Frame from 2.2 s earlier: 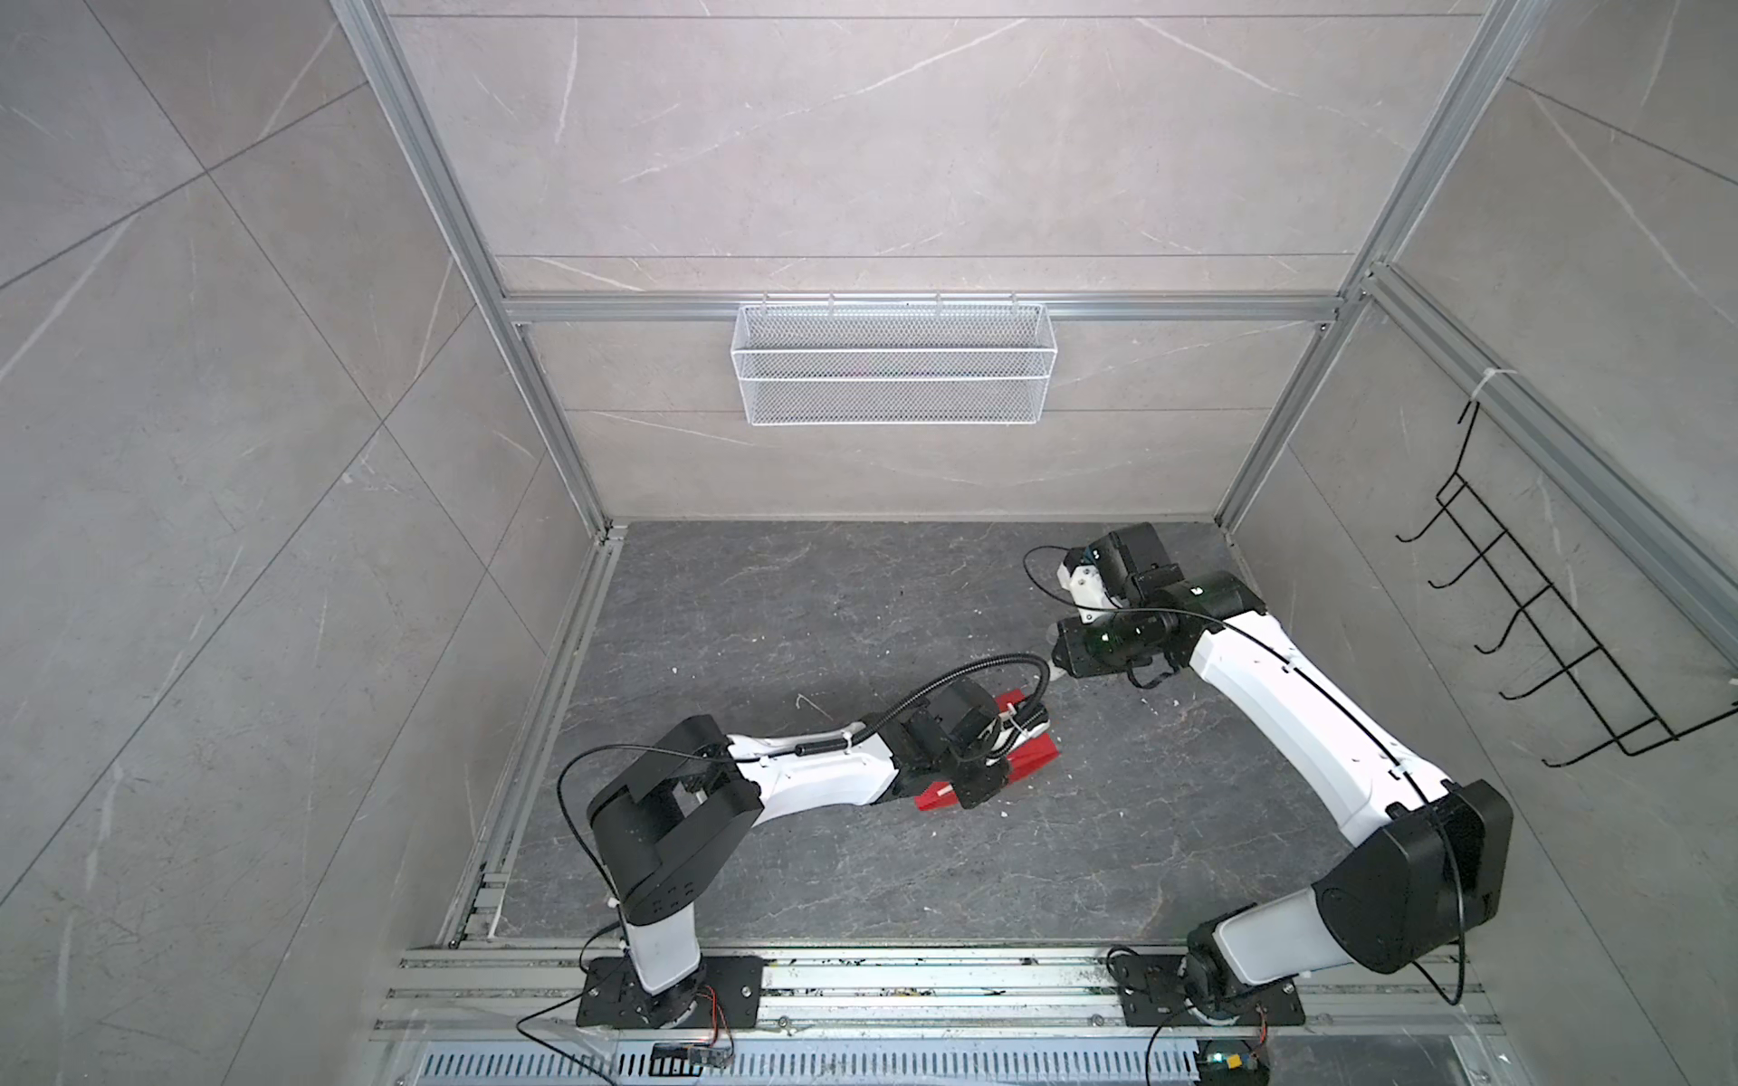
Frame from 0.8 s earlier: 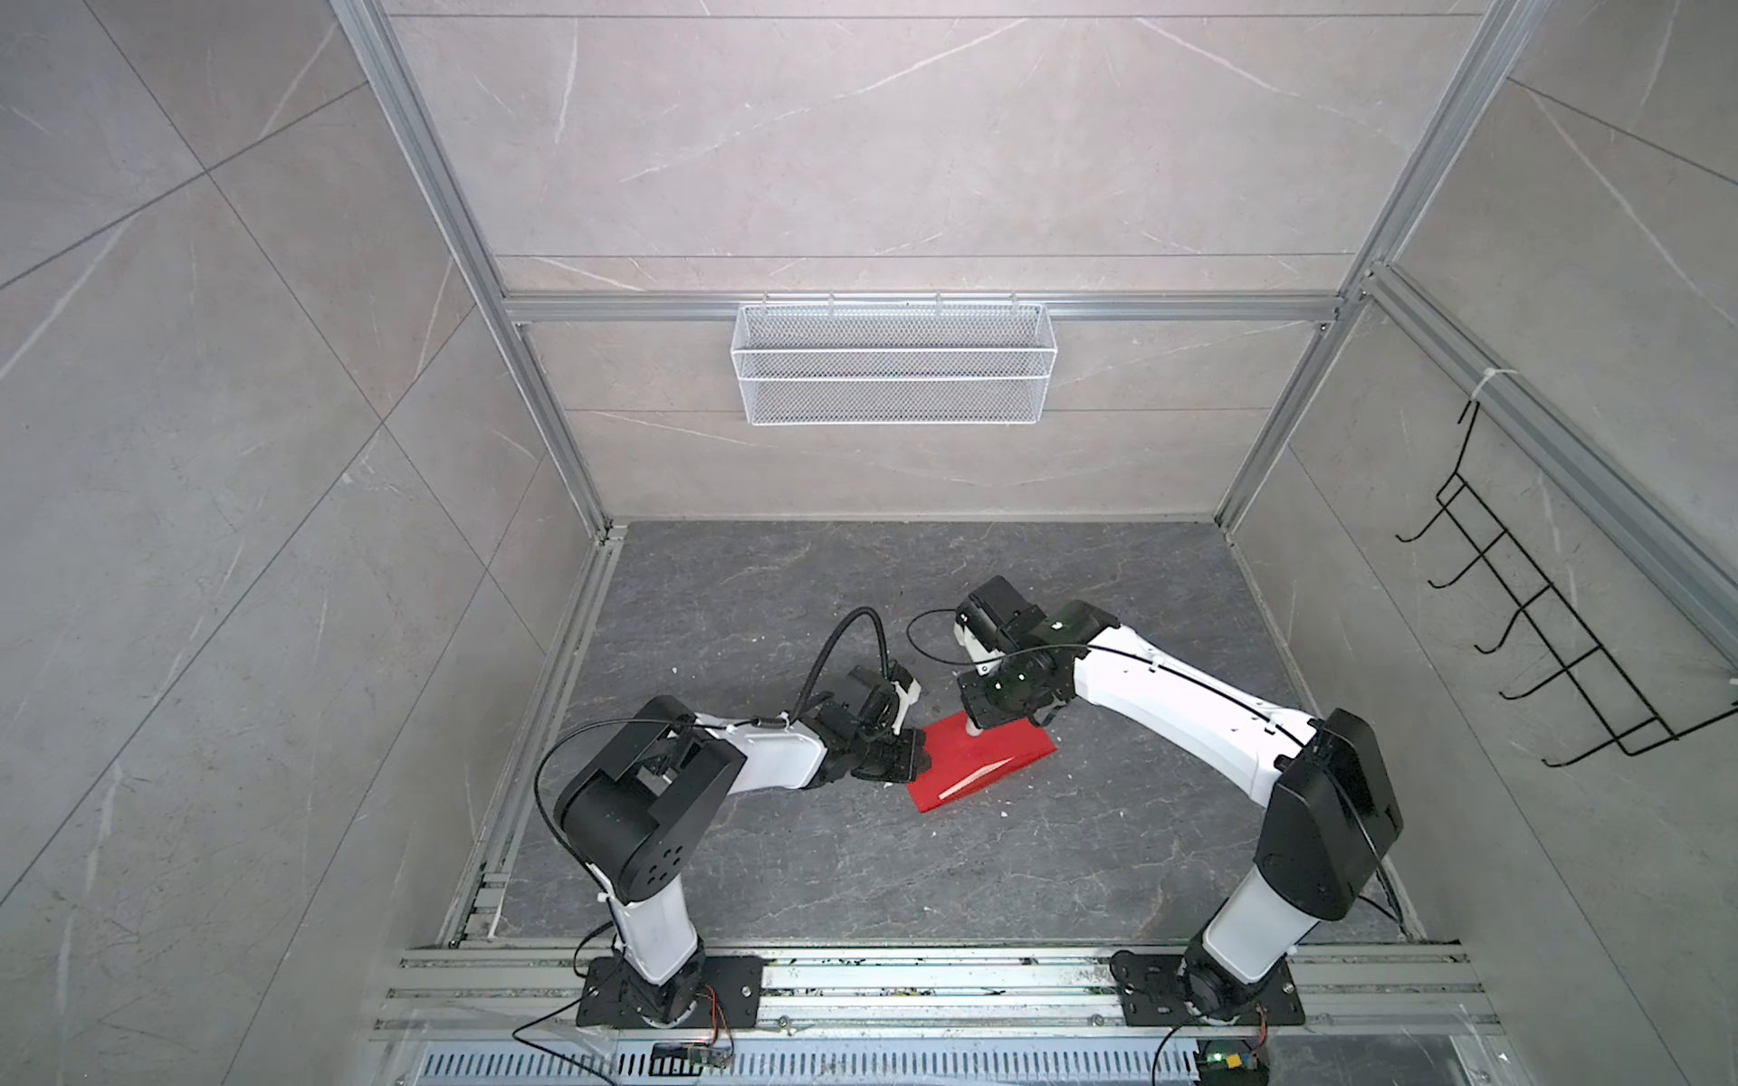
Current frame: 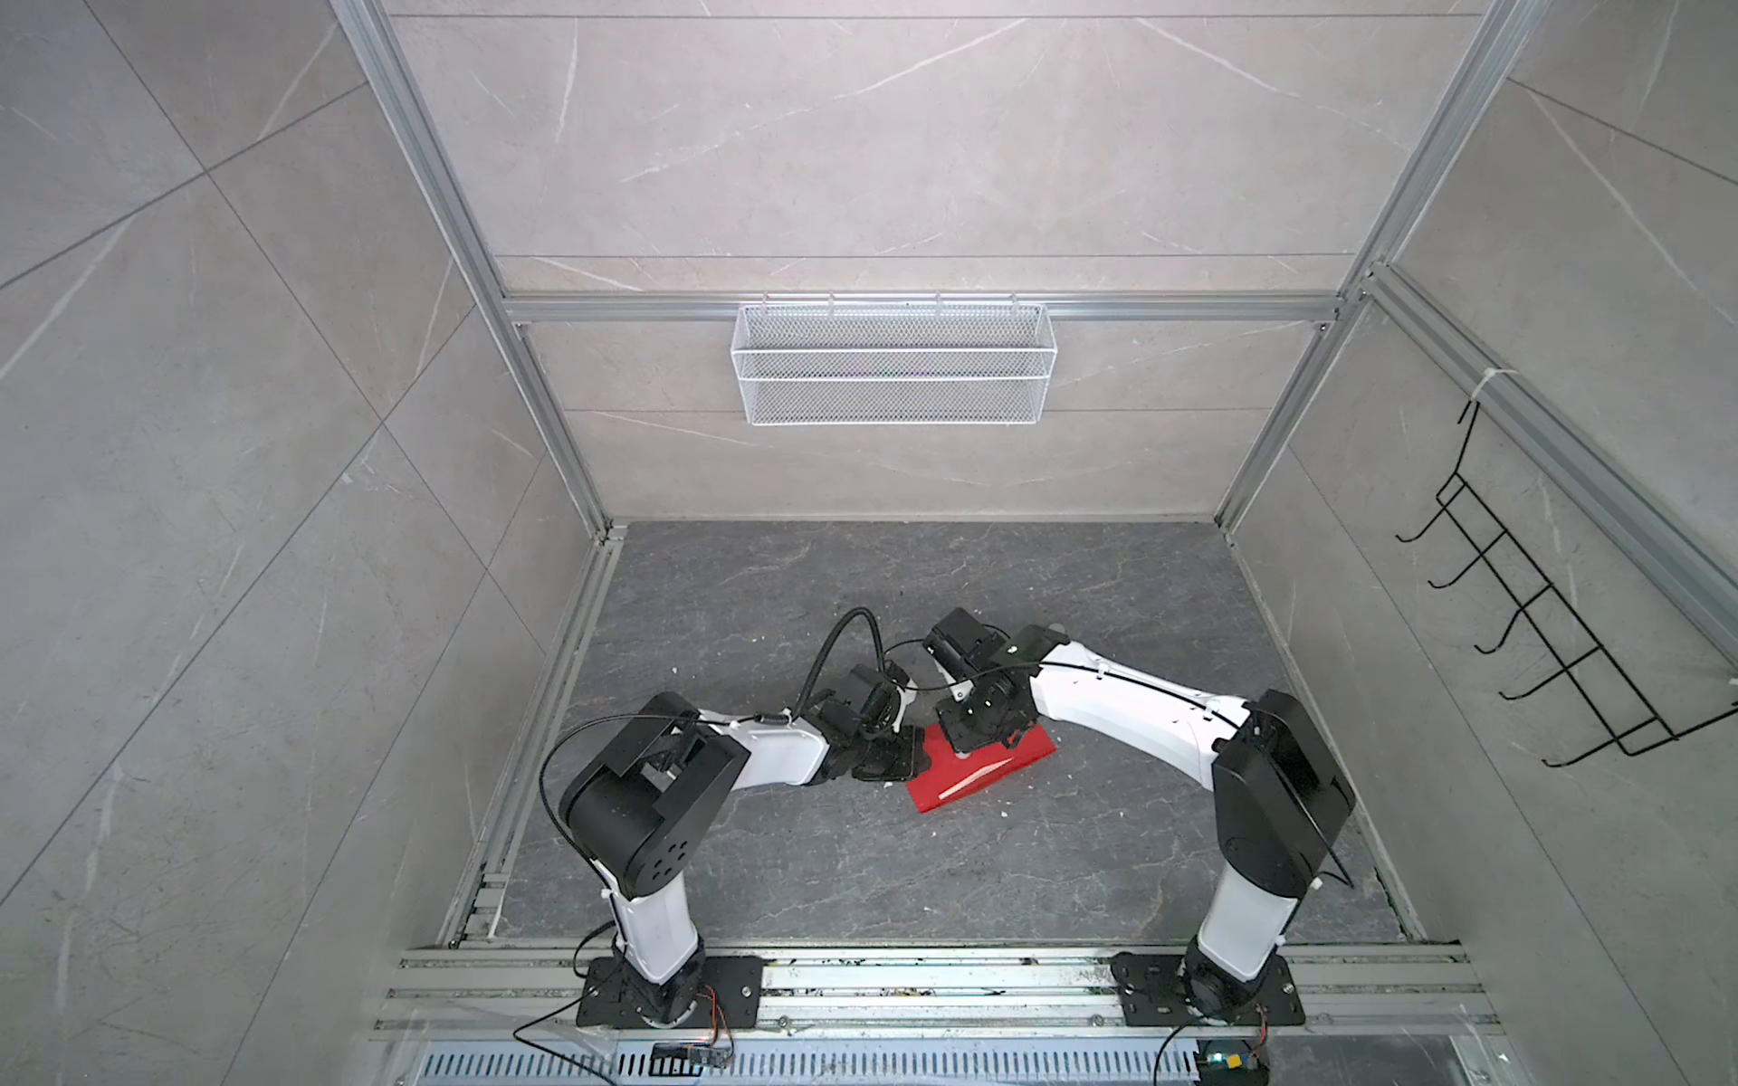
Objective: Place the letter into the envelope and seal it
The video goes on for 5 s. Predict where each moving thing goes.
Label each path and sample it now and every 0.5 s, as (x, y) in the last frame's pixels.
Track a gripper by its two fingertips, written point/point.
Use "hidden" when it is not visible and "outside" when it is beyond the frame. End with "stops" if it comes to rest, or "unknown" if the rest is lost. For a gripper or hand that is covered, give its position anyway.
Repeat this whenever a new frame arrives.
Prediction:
white glue stick: (964, 736) (961, 738) (959, 741) (959, 741) (959, 741) (968, 738) (977, 733) (987, 727) (999, 719) (1013, 708) (1031, 669)
robot's right gripper: (959, 737)/(973, 731) (952, 738)/(966, 733) (952, 741)/(966, 735) (953, 739)/(968, 733) (954, 737)/(969, 731) (965, 729)/(979, 724) (969, 725)/(983, 720) (979, 719)/(993, 715) (995, 709)/(1010, 706) (1009, 702)/(1024, 699) (1037, 650)/(1053, 649)

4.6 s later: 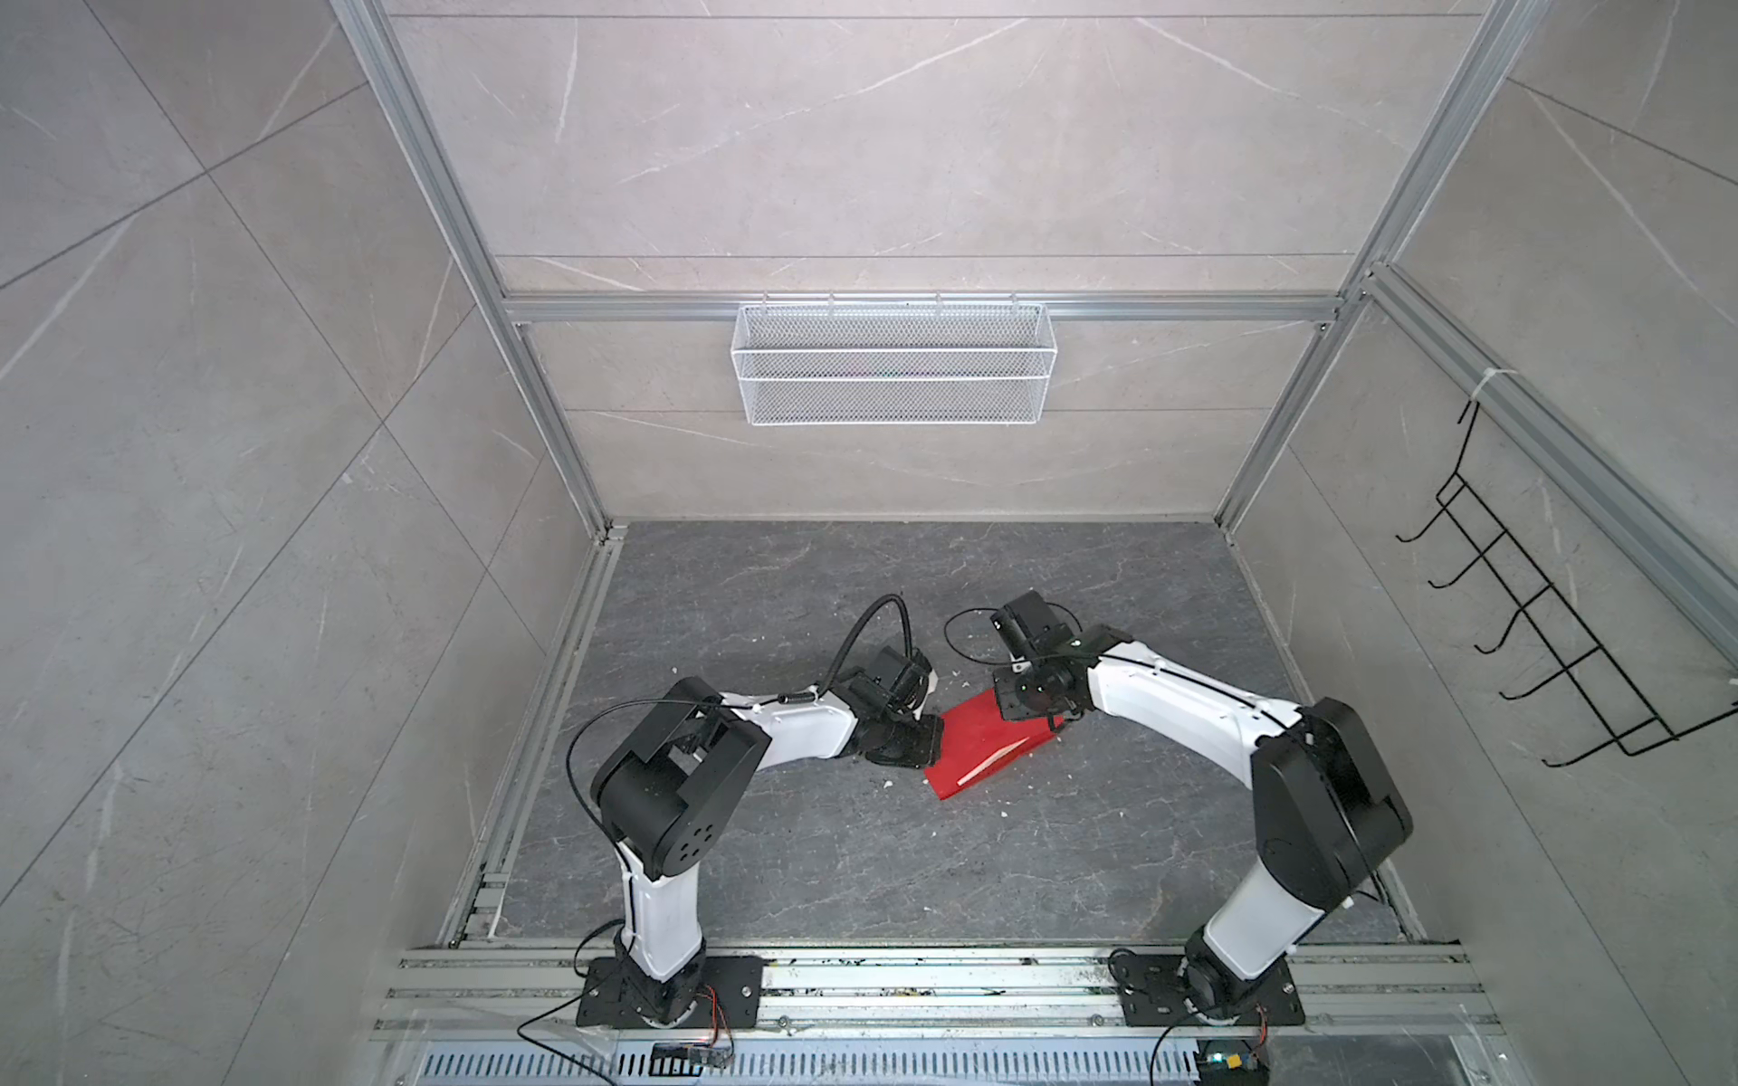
white glue stick: (1016, 706) (1035, 660) (987, 702) (984, 720) (979, 726) (980, 726) (985, 723) (1002, 714) (1018, 678) (985, 706) (983, 717)
robot's right gripper: (1013, 698)/(1028, 695) (1029, 653)/(1044, 652) (980, 697)/(995, 694) (976, 716)/(990, 712) (973, 716)/(987, 712) (976, 713)/(990, 708) (985, 707)/(999, 701) (1001, 696)/(1015, 692) (1026, 654)/(1041, 653) (980, 704)/(995, 699) (978, 723)/(993, 718)

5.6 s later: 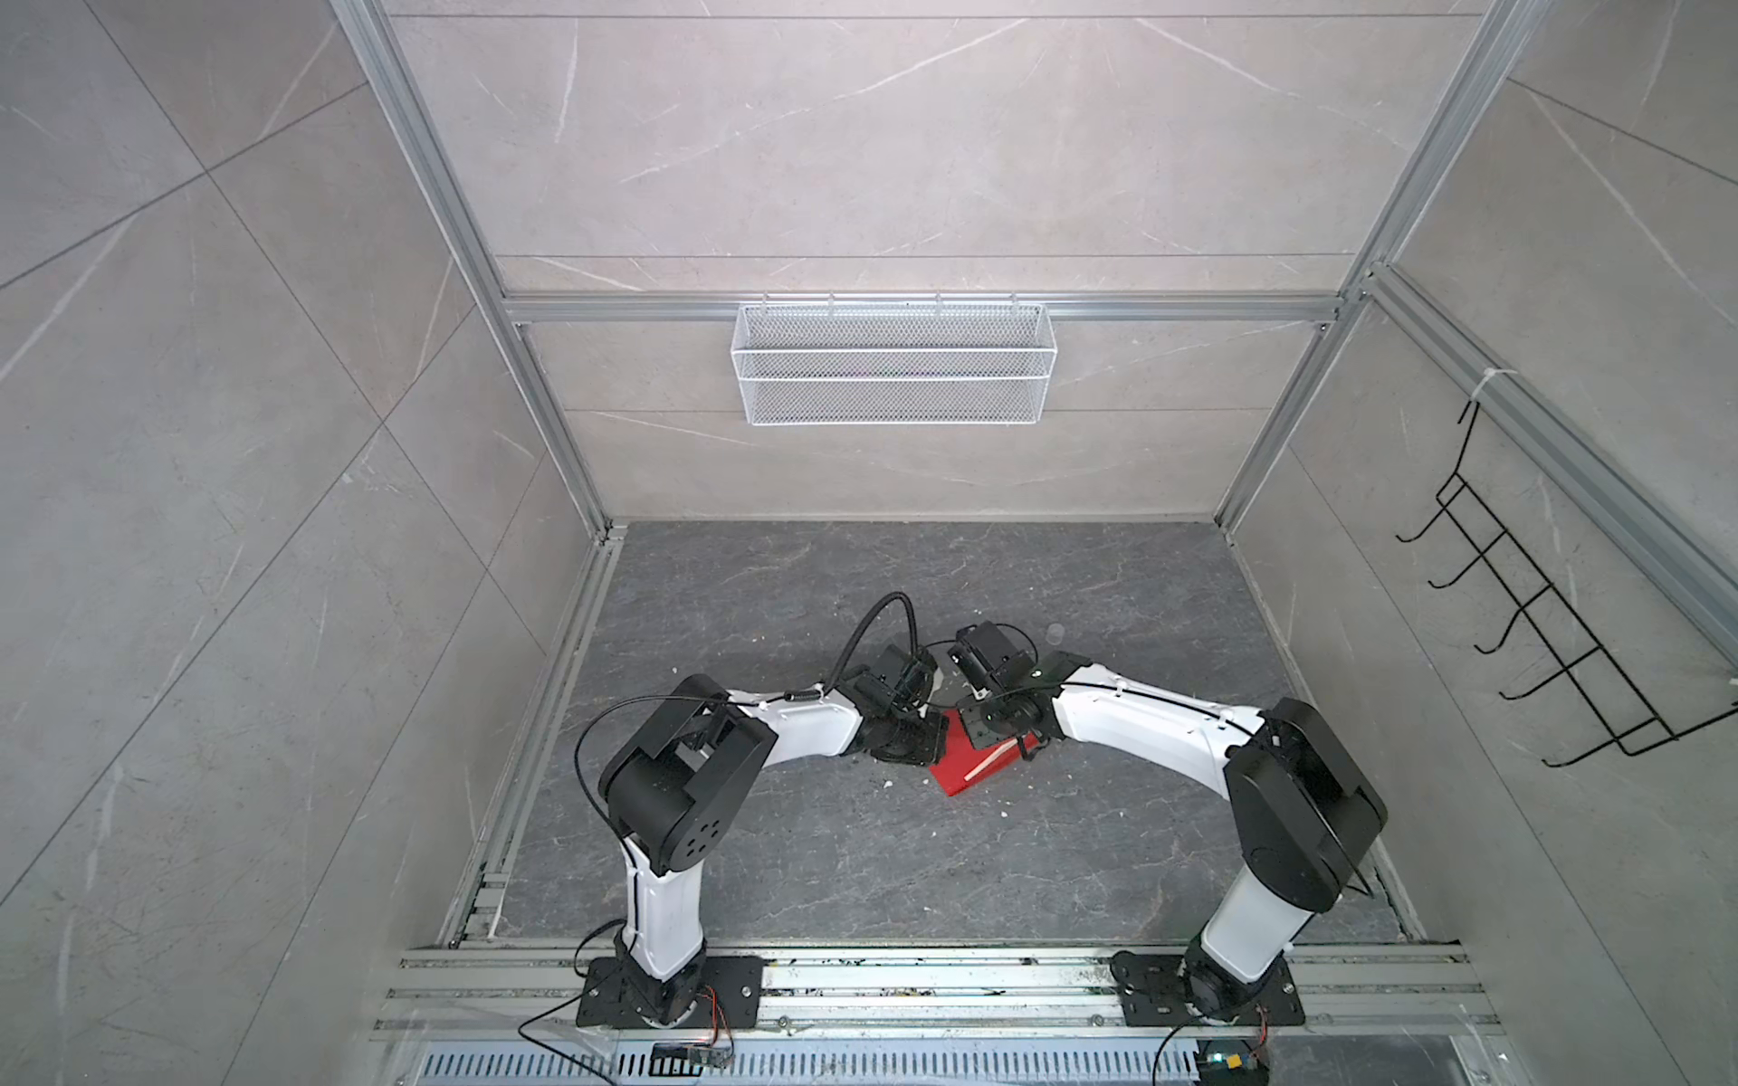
white glue stick: (980, 730) (986, 725) (1009, 696) (1021, 681) (999, 707) (978, 733) (975, 736) (980, 729) (994, 714) (1010, 700) (1021, 668)
robot's right gripper: (981, 718)/(995, 713) (988, 711)/(1002, 706) (1003, 698)/(1018, 694) (1012, 666)/(1027, 664) (978, 709)/(992, 704) (971, 721)/(985, 716) (971, 719)/(985, 713) (977, 713)/(990, 708) (993, 699)/(1008, 694) (1008, 688)/(1022, 685) (1016, 661)/(1031, 659)

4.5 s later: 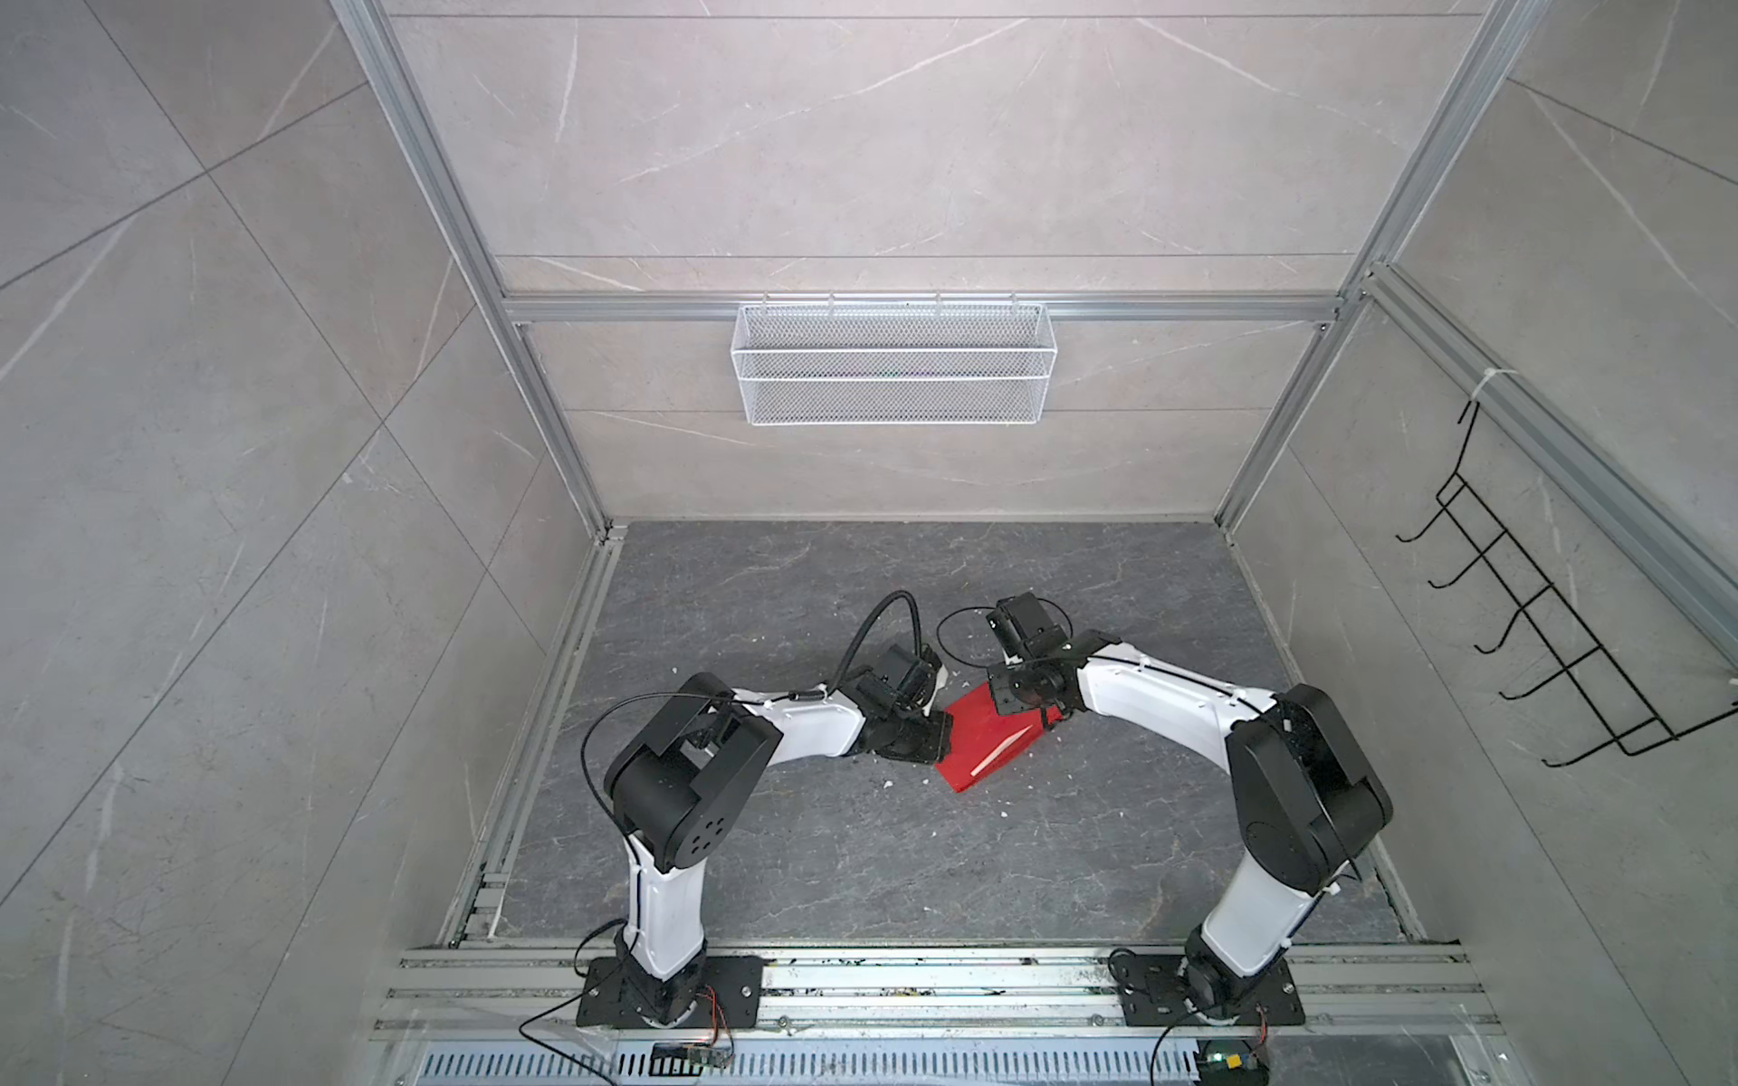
white glue stick: (1010, 700) (1021, 668) (992, 715) (979, 740) (978, 747) (988, 728) (1005, 706) (1020, 692) (1044, 656) (1020, 680) (988, 717)
robot's right gripper: (1008, 688)/(1022, 685) (1016, 661)/(1032, 659) (980, 711)/(994, 706) (975, 732)/(989, 727) (975, 728)/(989, 722) (988, 715)/(1002, 710) (1005, 696)/(1019, 694) (1015, 685)/(1030, 684) (1048, 643)/(1062, 645) (994, 688)/(1008, 686) (986, 706)/(1000, 702)

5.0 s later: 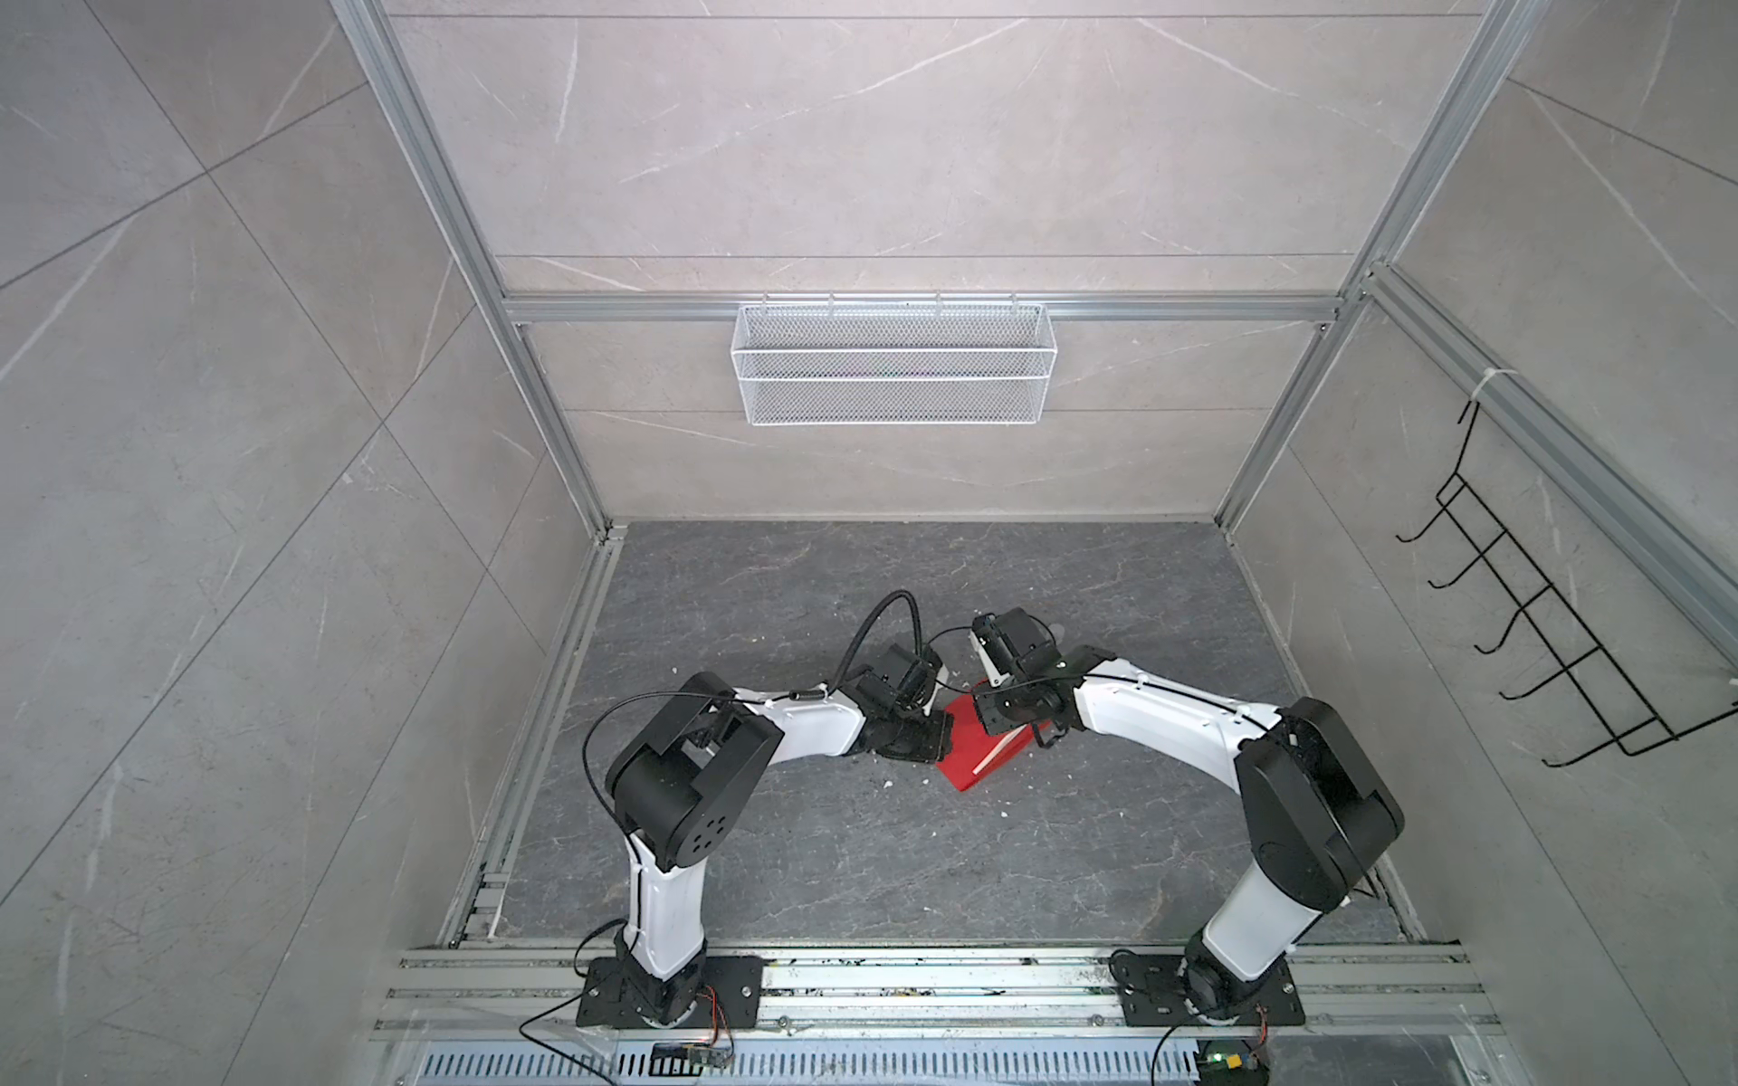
white glue stick: (988, 717) (994, 714) (1004, 702) (1030, 653) (1038, 608) (1031, 565) (1003, 542) (968, 546) (949, 546) stops
robot's left gripper: (945, 754)/(946, 754) (945, 754)/(946, 754) (945, 754)/(946, 754) (945, 753)/(946, 753) (925, 702)/(948, 707) (900, 605)/(964, 616) (922, 564)/(945, 525) (947, 563)/(955, 520) (953, 562)/(958, 535) stops
robot's right gripper: (986, 706)/(1000, 702) (995, 700)/(1008, 695) (1000, 692)/(1014, 688) (1033, 636)/(1048, 636) (1038, 607)/(1052, 607) (1035, 566)/(1049, 565) (1006, 537)/(1019, 531) (963, 551)/(977, 542) (949, 554)/(962, 545) (946, 558)/(959, 549) (936, 568)/(968, 544)

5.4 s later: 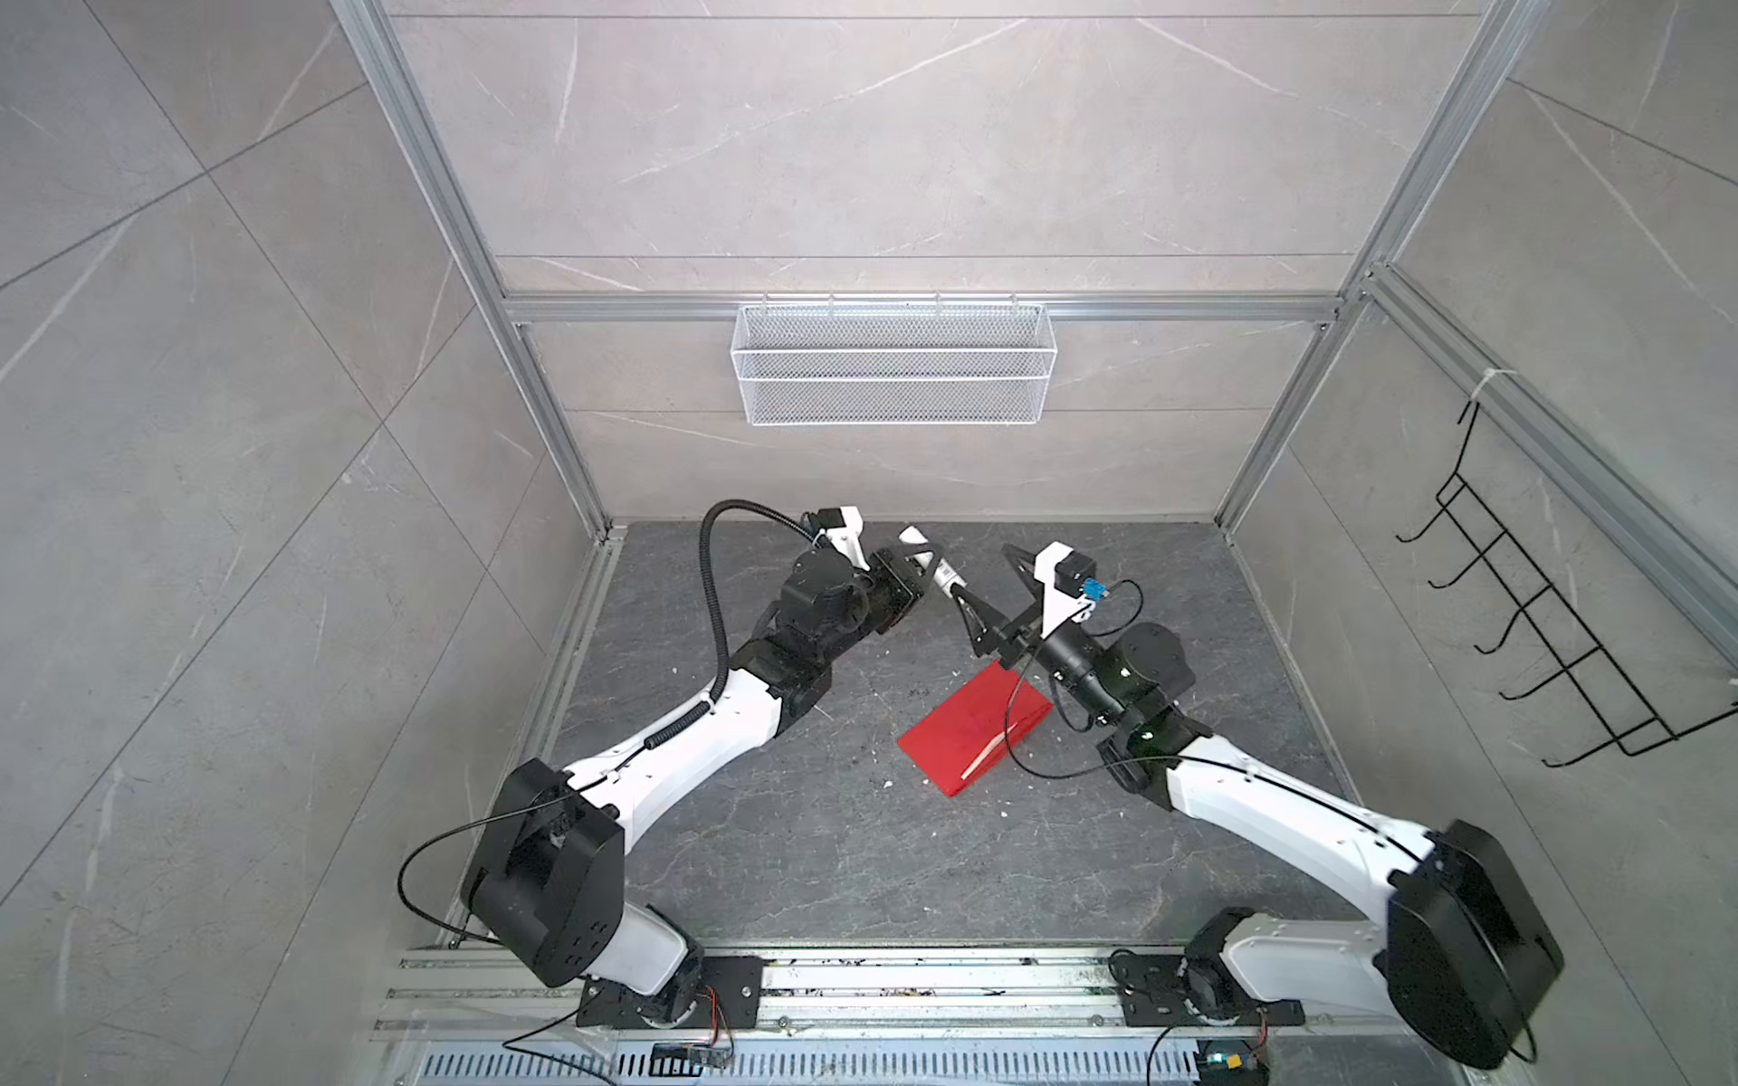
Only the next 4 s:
white glue stick: (931, 562) (918, 603) (912, 627) (912, 630) (912, 633) (912, 633) (911, 634) (908, 644) (909, 659)
robot's left gripper: (931, 558)/(939, 548) (915, 593)/(929, 596) (912, 618)/(926, 623) (910, 624)/(924, 630) (910, 624)/(924, 630) (910, 624)/(924, 630) (909, 625)/(924, 630) (905, 637)/(919, 643) (908, 649)/(922, 654)
robot's right gripper: (953, 585)/(1001, 548) (1017, 638)/(1082, 634) (1019, 711)/(1065, 735) (1022, 716)/(1046, 735) (1016, 721)/(1029, 733) (1020, 735)/(1021, 736) (1007, 705)/(1008, 706) (995, 674)/(999, 674) (980, 664)/(999, 666)

